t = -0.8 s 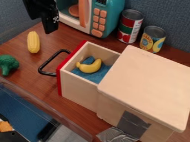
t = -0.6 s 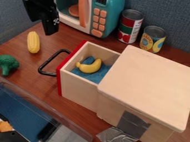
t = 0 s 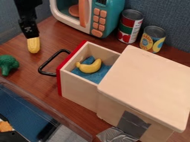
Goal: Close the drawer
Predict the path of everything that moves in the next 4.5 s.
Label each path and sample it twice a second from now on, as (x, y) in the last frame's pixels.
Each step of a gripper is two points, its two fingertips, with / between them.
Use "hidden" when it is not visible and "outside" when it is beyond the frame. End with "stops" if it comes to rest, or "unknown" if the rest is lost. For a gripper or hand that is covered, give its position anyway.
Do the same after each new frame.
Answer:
wooden drawer with red front and black handle: (97, 75) (97, 75) (97, 75) (97, 75) (97, 75) (111, 81) (125, 87) (137, 92) stops
black robot gripper: (33, 37)/(31, 20) (30, 39)/(34, 21) (27, 47)/(34, 31) (24, 56)/(33, 40) (33, 62)/(43, 47) (47, 74)/(58, 59) (60, 86)/(72, 70) (72, 96)/(85, 80) (65, 90)/(77, 74) (26, 68)/(32, 49)

